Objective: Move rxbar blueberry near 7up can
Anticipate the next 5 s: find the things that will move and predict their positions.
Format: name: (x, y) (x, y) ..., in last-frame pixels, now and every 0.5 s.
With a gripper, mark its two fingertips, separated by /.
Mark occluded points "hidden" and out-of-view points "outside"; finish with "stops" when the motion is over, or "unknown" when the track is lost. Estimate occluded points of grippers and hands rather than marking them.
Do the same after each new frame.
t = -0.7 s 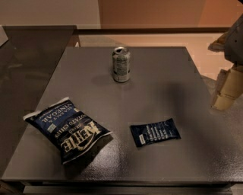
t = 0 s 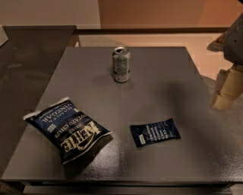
dark blue RXBAR blueberry bar: (155, 133) (155, 133) (155, 133) (155, 133) (155, 133) (155, 133) (155, 133) (154, 132) (152, 130) (148, 126) (141, 112)
robot gripper: (216, 110)/(207, 48) (207, 125)/(195, 60) (199, 139)/(182, 71) (190, 149)/(170, 83) (184, 154)/(162, 91) (179, 158)/(157, 97) (174, 157)/(155, 107) (168, 152)/(153, 115) (163, 143)/(152, 116) (158, 133)/(149, 113) (150, 120)/(143, 101)

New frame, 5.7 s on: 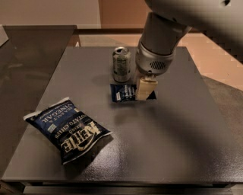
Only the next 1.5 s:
dark blue RXBAR blueberry bar: (133, 93) (132, 84) (134, 79) (136, 77)
robot gripper: (140, 99)/(135, 83) (138, 91)/(135, 76) (140, 86)/(137, 71) (141, 83)/(139, 70)

